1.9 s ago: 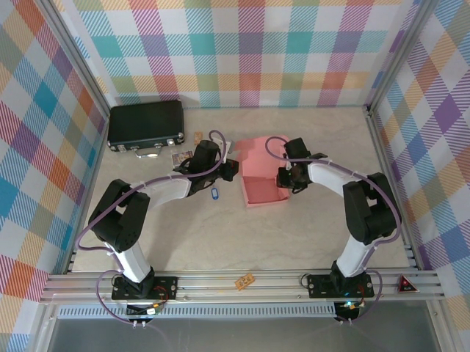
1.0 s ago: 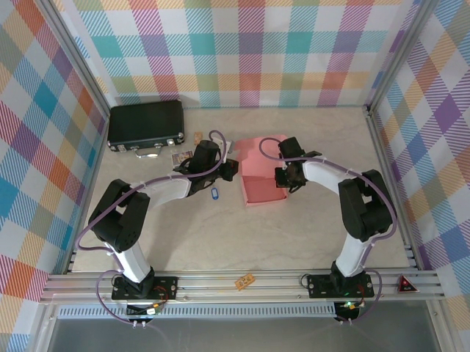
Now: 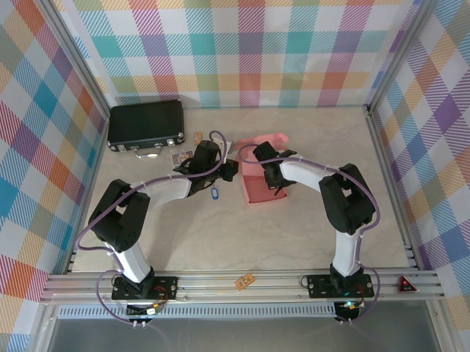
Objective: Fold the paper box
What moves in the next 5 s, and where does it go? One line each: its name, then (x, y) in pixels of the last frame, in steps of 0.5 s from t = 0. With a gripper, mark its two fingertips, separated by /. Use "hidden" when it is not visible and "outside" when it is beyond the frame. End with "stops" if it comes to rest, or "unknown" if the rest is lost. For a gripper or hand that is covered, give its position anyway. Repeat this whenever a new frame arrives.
robot's left gripper: (237, 165)/(237, 165) (237, 165)/(237, 165) (237, 165)/(238, 165) (238, 162)/(242, 163) (232, 161)/(244, 166) (223, 156)/(240, 161) (202, 171)/(219, 173) (202, 188)/(211, 187) (208, 185)/(214, 185) (209, 185)/(213, 185) (210, 184)/(210, 184)
robot's right gripper: (283, 181)/(285, 180) (283, 180)/(286, 179) (282, 182)/(290, 181) (288, 176)/(299, 176) (294, 167)/(309, 168) (295, 157)/(306, 154) (295, 156)/(306, 153) (298, 158)/(309, 155) stops

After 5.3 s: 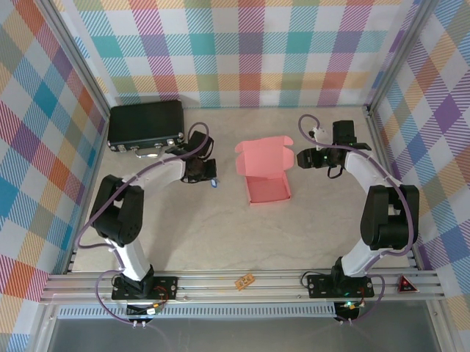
key with blue tag: (213, 180) (231, 177) (250, 174) (263, 181) (273, 186) (275, 186) (275, 186) (275, 186) (275, 186) (275, 186) (273, 181)
robot's left gripper: (208, 175)/(208, 175) (213, 172)/(213, 172) (233, 163)/(233, 163) (261, 176)/(262, 176) (263, 180)/(270, 181) (247, 161)/(258, 163) (228, 153)/(242, 156) (232, 159)/(244, 161) (236, 159)/(243, 161) (240, 161)/(242, 162) (241, 158)/(241, 158)
robot's right gripper: (299, 160)/(311, 158) (300, 160)/(312, 158) (300, 160)/(313, 158) (301, 160)/(313, 158) (301, 160)/(313, 158) (297, 159)/(308, 156) (291, 155)/(301, 151) (287, 155)/(296, 151) (285, 156)/(292, 152) (287, 155)/(291, 154) (287, 156)/(288, 155)

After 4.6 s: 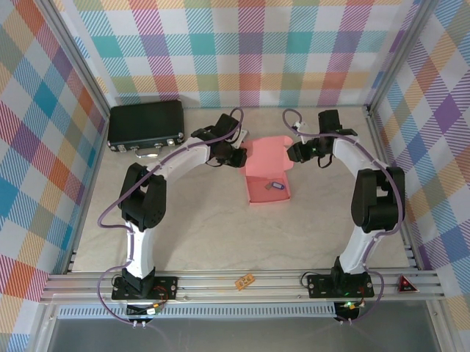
pink paper box: (266, 169) (264, 166) (262, 163) (260, 161) (261, 163) (260, 165) (259, 167) (258, 169) (258, 171) (258, 173) (257, 177)
key with blue tag: (275, 186) (273, 180) (270, 175) (267, 170) (268, 173) (267, 174) (266, 176) (265, 177) stops
robot's left gripper: (240, 161)/(242, 161) (241, 155)/(241, 155) (239, 153)/(239, 153) (239, 151)/(239, 151) (239, 153)/(240, 154) (238, 156)/(240, 156) (238, 157)/(239, 157) (237, 159)/(239, 159) (238, 161)/(240, 161) (238, 163)/(239, 163) (237, 166)/(239, 166)
robot's right gripper: (287, 155)/(291, 154) (287, 155)/(288, 154) (282, 153)/(284, 152) (281, 151)/(282, 150) (280, 152)/(282, 152) (279, 154)/(281, 153) (278, 155)/(280, 155) (277, 159)/(279, 159) (278, 162)/(279, 161) (277, 164)/(279, 163) (277, 167)/(278, 167)

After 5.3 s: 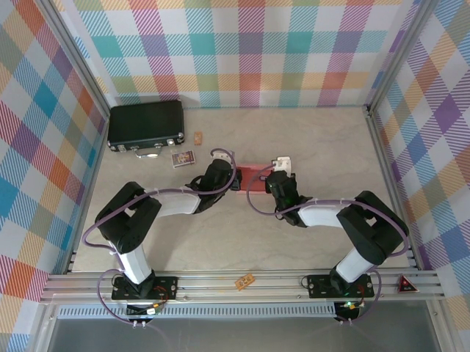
robot's left gripper: (237, 172)/(239, 172) (235, 178)/(238, 178) (235, 185)/(238, 186) (235, 186)/(240, 187) (233, 189)/(239, 189) (227, 189)/(236, 190) (219, 196)/(231, 198) (189, 189)/(205, 188) (196, 161)/(212, 159) (224, 167)/(236, 166) (231, 181)/(239, 180)
robot's right gripper: (276, 170)/(278, 170) (275, 177)/(276, 177) (275, 185)/(277, 185) (275, 190)/(279, 190) (274, 192)/(282, 191) (273, 195)/(285, 193) (272, 203)/(289, 200) (290, 208)/(307, 209) (310, 185)/(327, 190) (277, 171)/(290, 171) (273, 182)/(283, 182)

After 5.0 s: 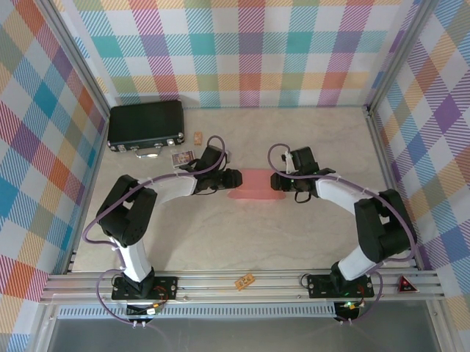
pink paper box: (256, 184) (254, 185) (247, 185) (241, 188) (240, 188) (240, 190) (242, 192) (243, 193) (243, 193) (243, 192) (244, 189)
robot's left gripper: (231, 181)/(239, 180) (232, 184)/(237, 183) (229, 199)/(235, 197) (216, 201)/(231, 196) (211, 177)/(228, 176) (222, 178)/(235, 178) (221, 195)/(232, 192) (220, 199)/(232, 195) (222, 187)/(230, 185) (223, 188)/(228, 187) (228, 185)/(233, 184)
robot's right gripper: (273, 182)/(283, 182) (269, 182)/(276, 182) (252, 171)/(258, 170) (246, 167)/(257, 163) (265, 177)/(278, 176) (267, 194)/(280, 196) (261, 193)/(272, 196) (254, 191)/(264, 196) (251, 188)/(257, 192) (249, 189)/(253, 193) (250, 186)/(254, 189)

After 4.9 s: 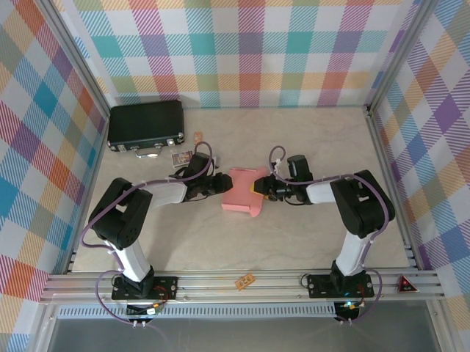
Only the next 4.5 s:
pink paper box: (245, 191) (243, 185) (244, 184) (244, 183) stops
robot's left gripper: (227, 186)/(232, 185) (227, 185)/(233, 184) (228, 190)/(234, 187) (229, 184)/(235, 182) (228, 182)/(234, 180) (232, 176)/(238, 175) (228, 174)/(235, 172) (218, 162)/(233, 160) (235, 166)/(256, 167) (239, 175)/(253, 180)
robot's right gripper: (250, 189)/(254, 192) (247, 181)/(251, 183) (236, 174)/(241, 176) (243, 167)/(251, 168) (249, 172)/(257, 174) (246, 177)/(252, 180) (248, 175)/(255, 179) (253, 170)/(262, 174) (278, 185)/(288, 189) (283, 188)/(293, 193)

